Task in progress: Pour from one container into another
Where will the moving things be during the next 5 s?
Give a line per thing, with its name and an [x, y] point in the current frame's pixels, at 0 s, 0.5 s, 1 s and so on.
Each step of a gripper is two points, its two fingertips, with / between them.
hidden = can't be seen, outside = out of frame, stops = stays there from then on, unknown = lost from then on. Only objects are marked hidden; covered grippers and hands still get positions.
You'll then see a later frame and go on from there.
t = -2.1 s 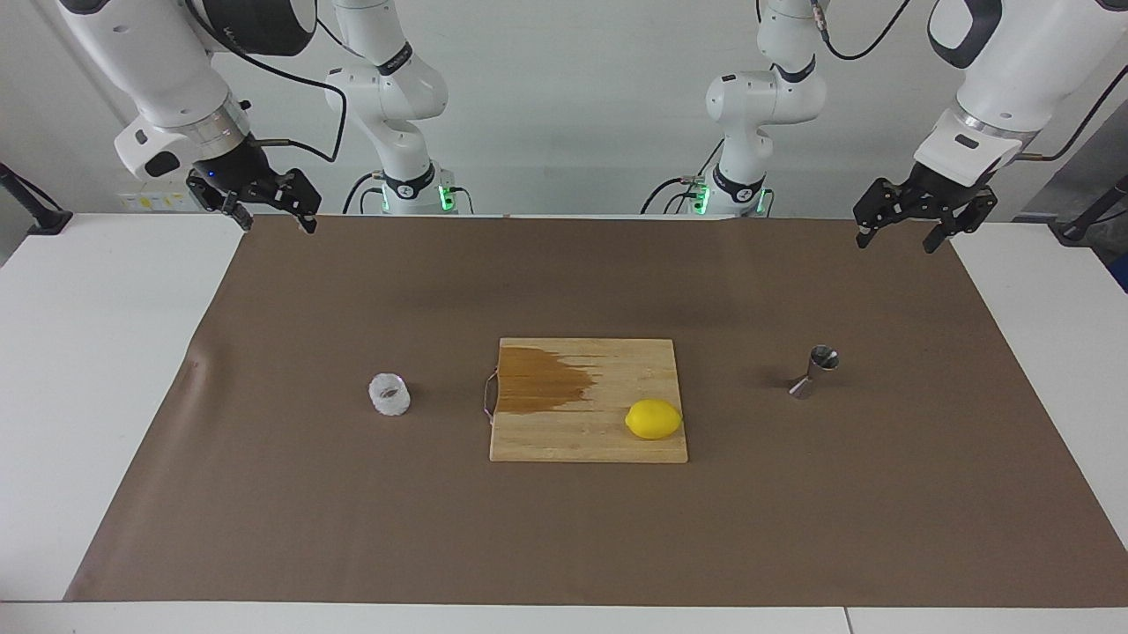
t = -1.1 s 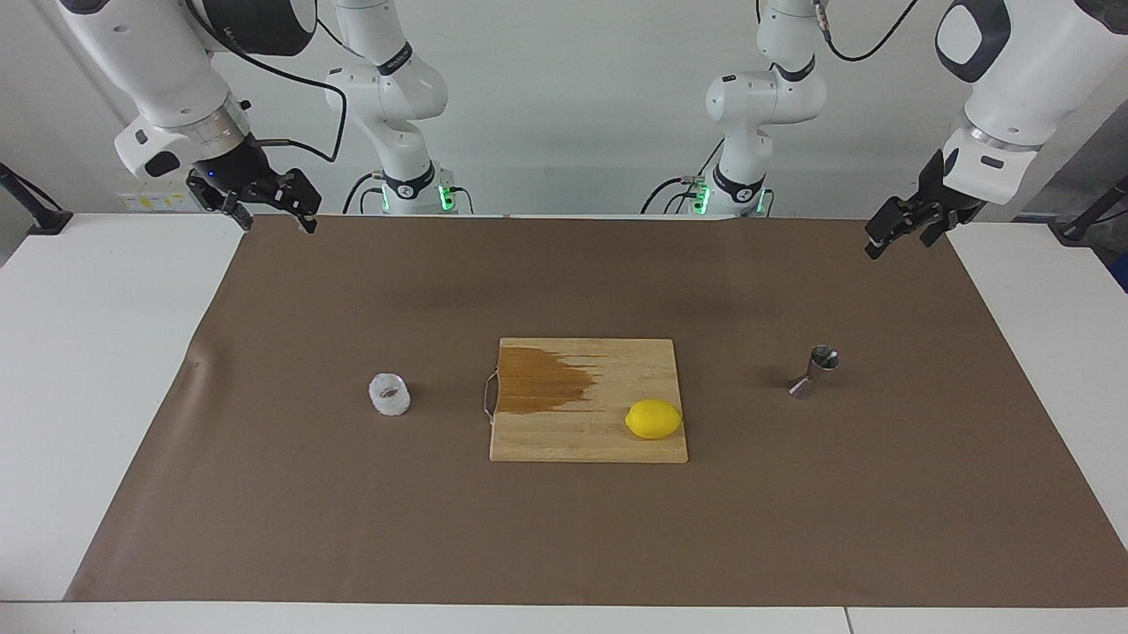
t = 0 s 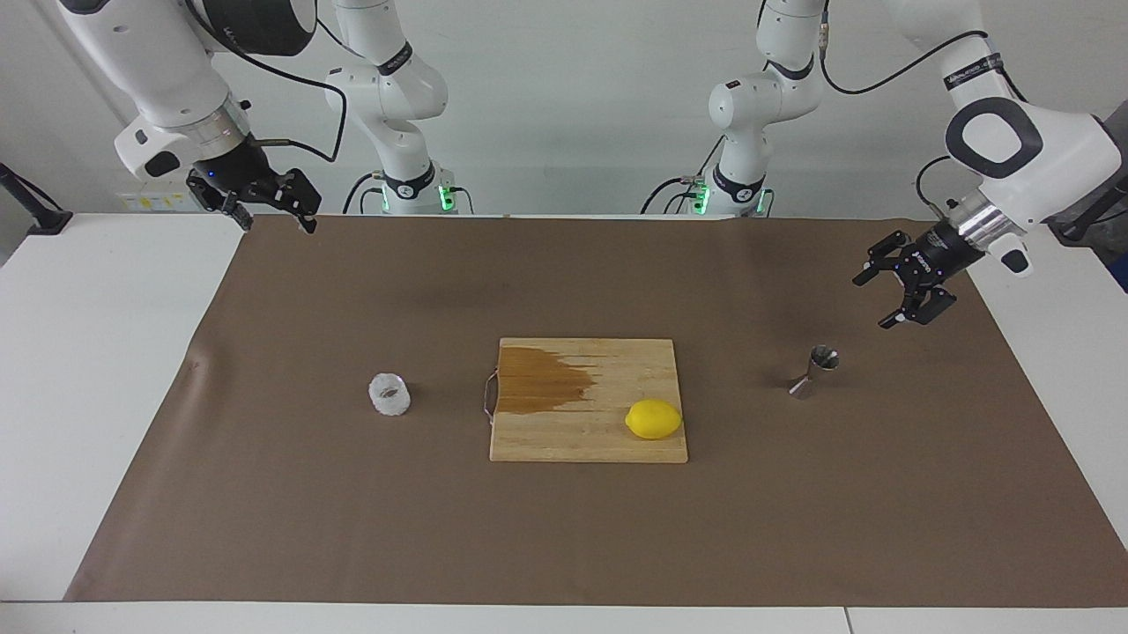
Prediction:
robot's left gripper: [884, 323]/[860, 283] [885, 346]/[843, 308] [865, 355]/[823, 320] [851, 372]/[809, 337] [843, 376]/[801, 341] [844, 376]/[802, 342] [843, 376]/[803, 344] [838, 375]/[804, 347] stops

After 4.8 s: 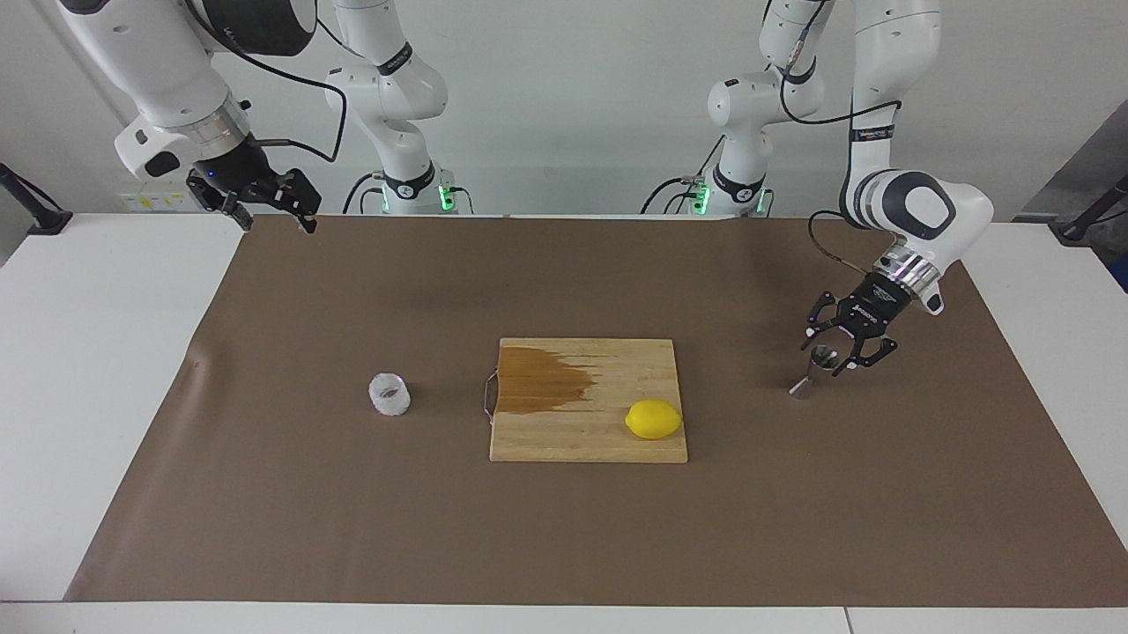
metal jigger: [812, 372] [812, 372] [811, 373] [803, 373] [751, 370] [662, 368] [582, 363] [545, 365] [534, 363] stops
robot's left gripper: [836, 374]/[806, 351] [833, 373]/[809, 355] [832, 373]/[810, 356] [832, 375]/[809, 357] [772, 371]/[751, 349] [684, 373]/[660, 353] [597, 363]/[574, 347] [554, 368]/[534, 352] [541, 365]/[521, 350] [542, 367]/[521, 352] [554, 368]/[515, 341]

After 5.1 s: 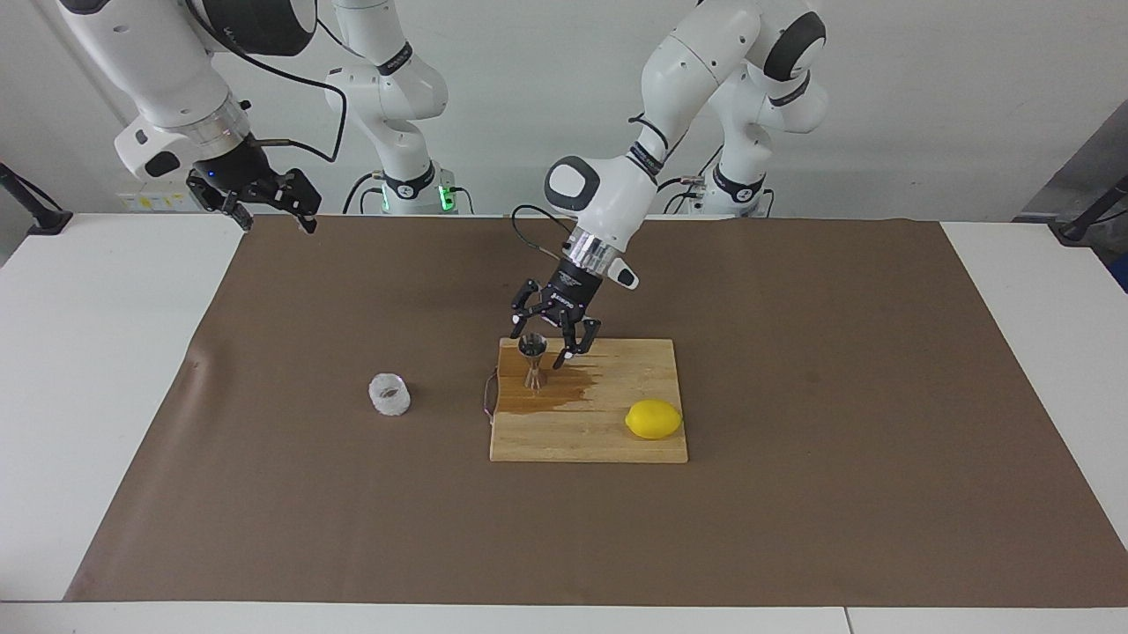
robot's left gripper: [555, 368]/[515, 341] [549, 361]/[509, 330] [576, 363]/[542, 323] [635, 376]/[616, 333] [685, 373]/[685, 335] [731, 367]/[758, 341] [785, 337]/[833, 327] [873, 281]/[927, 277] [876, 242]/[935, 241] [863, 242]/[921, 241] [862, 240]/[919, 239]
robot's right gripper: [250, 226]/[310, 228] [250, 226]/[310, 228] [250, 226]/[310, 228] [250, 225]/[309, 228] [242, 232]/[305, 217] [248, 277]/[302, 242] [284, 365]/[317, 320] [337, 410]/[362, 363] [365, 414]/[383, 368] [383, 418]/[399, 373] [388, 418]/[403, 373]

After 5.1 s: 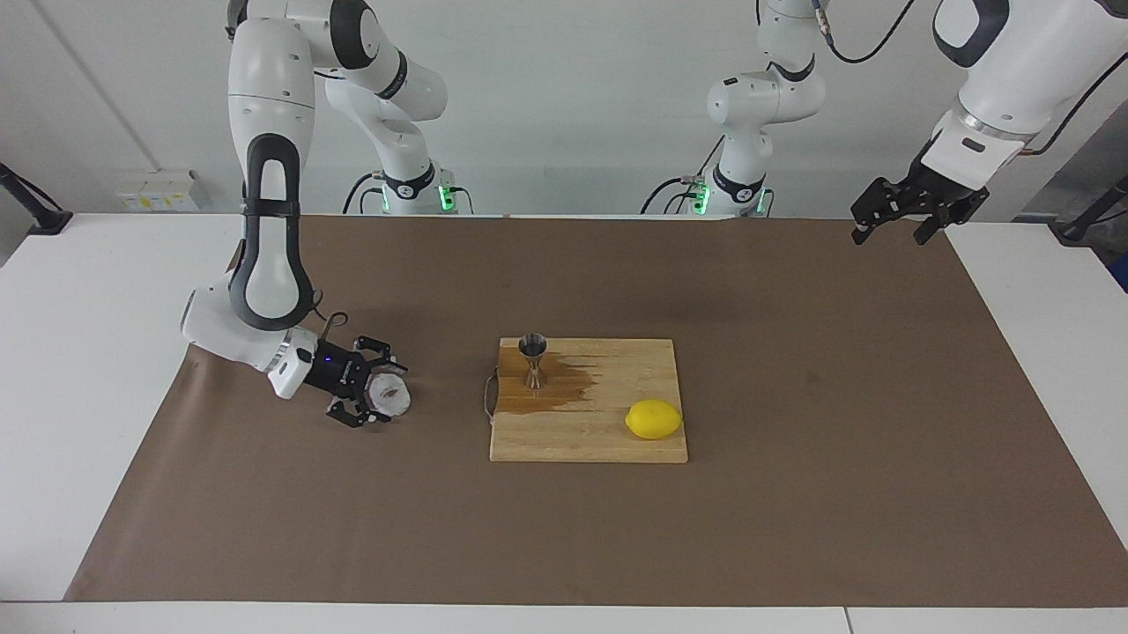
small translucent cup: [389, 394] [395, 390] [400, 386] [432, 358] [473, 339] [493, 331] [499, 329] [499, 331] [497, 336] [503, 336] [509, 336]
robot's right gripper: [390, 419]/[405, 374] [401, 411]/[409, 388] [411, 407]/[419, 383] [436, 379]/[446, 355] [472, 363]/[482, 340] [489, 356]/[498, 334] [495, 354]/[502, 334] [497, 354]/[501, 334] [494, 360]/[499, 340] [500, 360]/[505, 341] [506, 361]/[510, 343]

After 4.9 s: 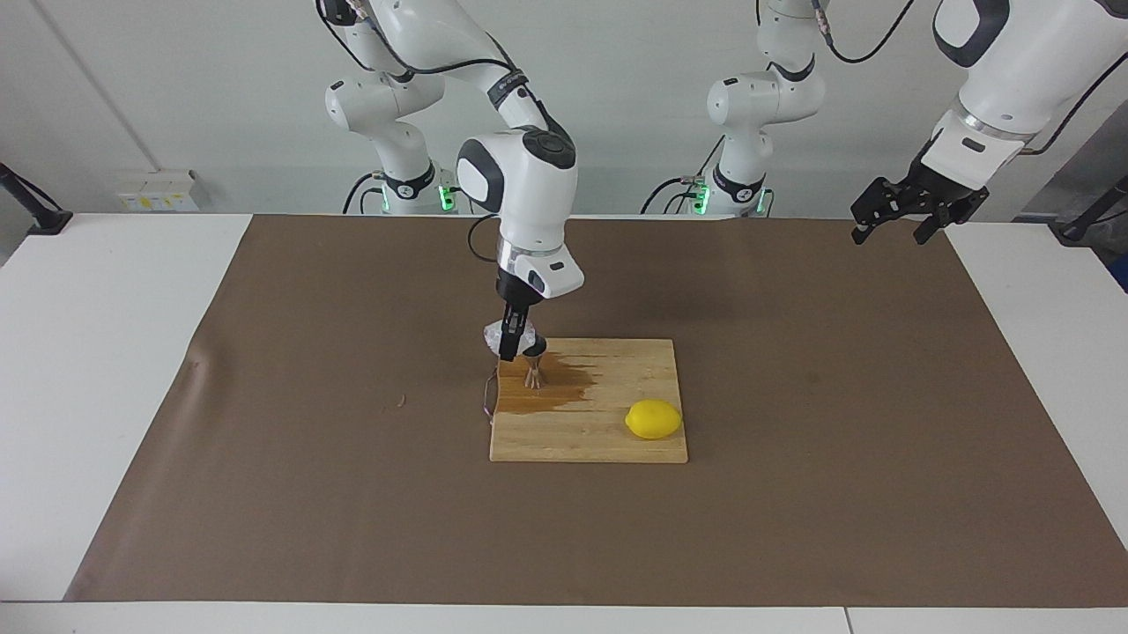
small translucent cup: [509, 336] [510, 337] [512, 338] [512, 336] [508, 333] [503, 336] [460, 341] [410, 349] [395, 356] [407, 375] [404, 387]
robot's right gripper: [506, 360]/[511, 342] [508, 360]/[512, 342] [507, 362]/[513, 343] [509, 360]/[515, 342] [506, 356]/[514, 338] [503, 361]/[513, 341] [452, 368]/[465, 346] [401, 375]/[415, 352] [402, 380]/[415, 357] [417, 397]/[429, 375] [414, 408]/[425, 386]

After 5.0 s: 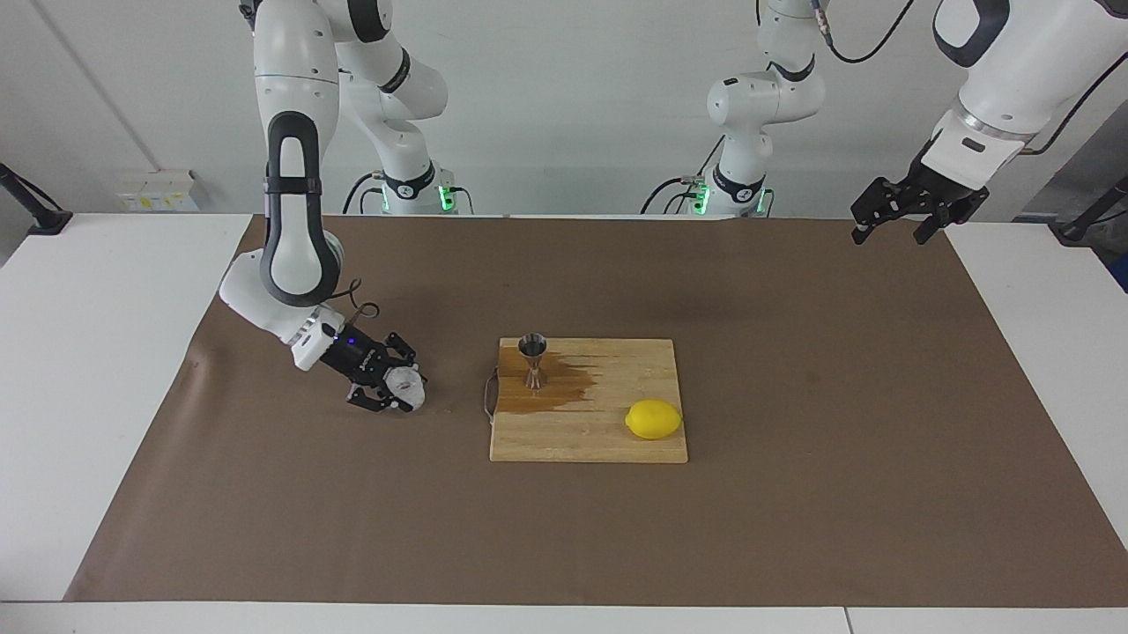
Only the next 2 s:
robot's right gripper: [413, 408]/[426, 386] [401, 414]/[423, 373] [368, 376]/[395, 332] [325, 333]/[368, 298] [299, 287]/[353, 273]

